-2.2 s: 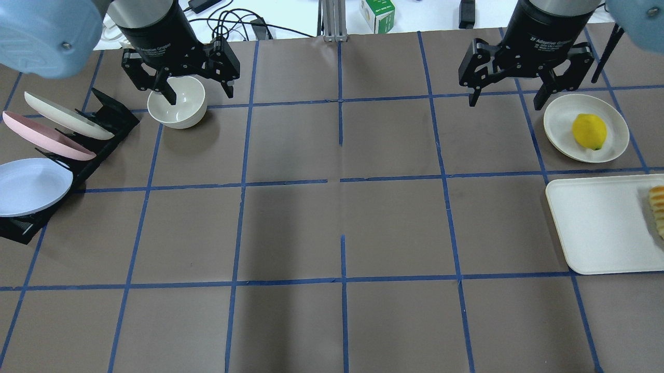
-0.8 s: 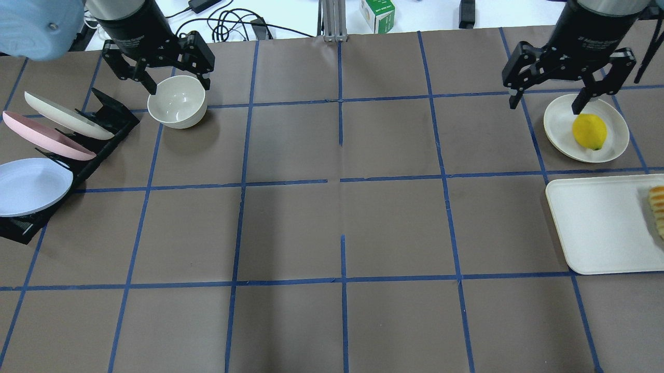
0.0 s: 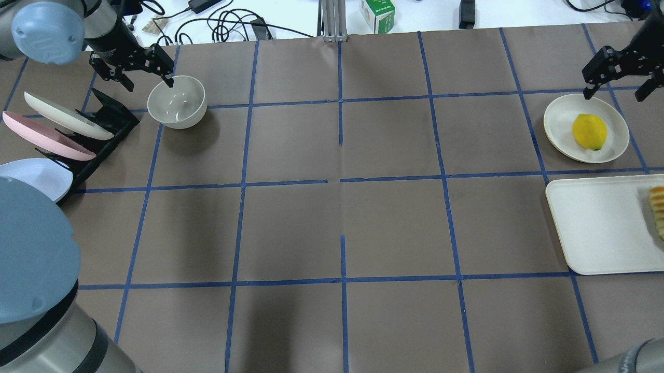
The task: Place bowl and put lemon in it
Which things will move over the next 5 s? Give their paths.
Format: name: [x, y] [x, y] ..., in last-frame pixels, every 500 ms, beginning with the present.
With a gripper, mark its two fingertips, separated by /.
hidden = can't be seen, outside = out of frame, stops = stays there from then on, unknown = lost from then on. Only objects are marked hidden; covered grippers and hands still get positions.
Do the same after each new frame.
white bowl: [177, 102] [177, 102] [177, 102] [177, 102] [177, 102] [179, 102] [193, 104] [238, 113] [281, 122] [299, 134] [316, 146]
yellow lemon: [589, 132] [589, 132] [589, 132] [589, 132] [589, 132] [594, 126] [592, 119] [556, 115] [521, 111] [487, 116] [453, 121]
robot's left gripper: [134, 88]/[170, 84] [138, 96]/[172, 93] [141, 102]/[173, 99] [142, 106]/[172, 104] [152, 111]/[168, 109] [159, 111]/[163, 111] [160, 107]/[160, 107] [198, 116]/[198, 116] [257, 130]/[257, 130] [284, 150]/[284, 150] [297, 163]/[297, 163]
robot's right gripper: [587, 96]/[636, 97] [582, 102]/[623, 98] [576, 113]/[612, 106] [576, 126]/[610, 118] [572, 131]/[603, 124] [580, 128]/[603, 123] [580, 114]/[606, 111] [548, 108]/[577, 107] [501, 109]/[531, 110] [450, 116]/[481, 119] [424, 123]/[454, 126]

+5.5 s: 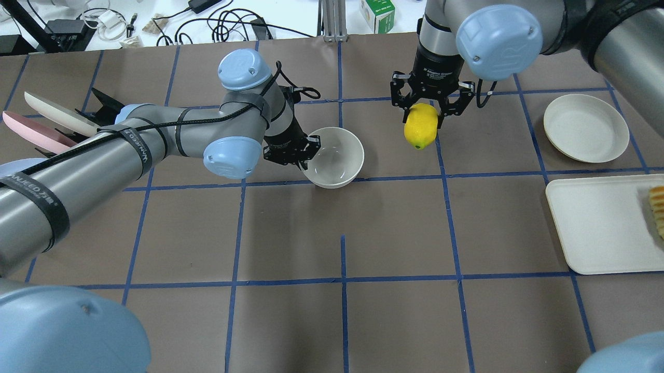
yellow lemon: [420, 125] [392, 129] [381, 133] [356, 142] [339, 157] [333, 165] [334, 169] stops
robot's left gripper: [304, 166]/[304, 166] [304, 171]/[304, 171] [278, 162]/[309, 154] [232, 144]/[273, 138] [204, 137]/[251, 132] [177, 129]/[227, 125] [165, 126]/[218, 123] [159, 124]/[211, 120] [161, 126]/[212, 122] stops
robot's right gripper: [407, 121]/[436, 126] [379, 124]/[407, 130] [369, 129]/[397, 134] [345, 137]/[371, 142] [325, 154]/[350, 157] [322, 164]/[346, 167] [323, 167]/[349, 170] [326, 152]/[364, 157] [376, 116]/[421, 121] [448, 103]/[502, 106] [457, 106]/[514, 108]

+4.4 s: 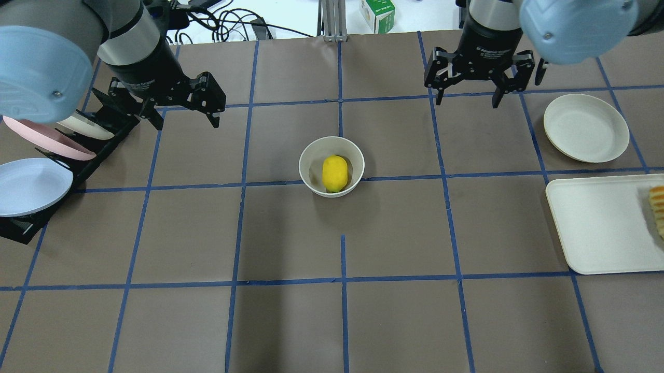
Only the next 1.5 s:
robot's right gripper: [438, 102]/[490, 105] [457, 104]/[514, 106] [458, 112]/[516, 115] [460, 111]/[518, 114]

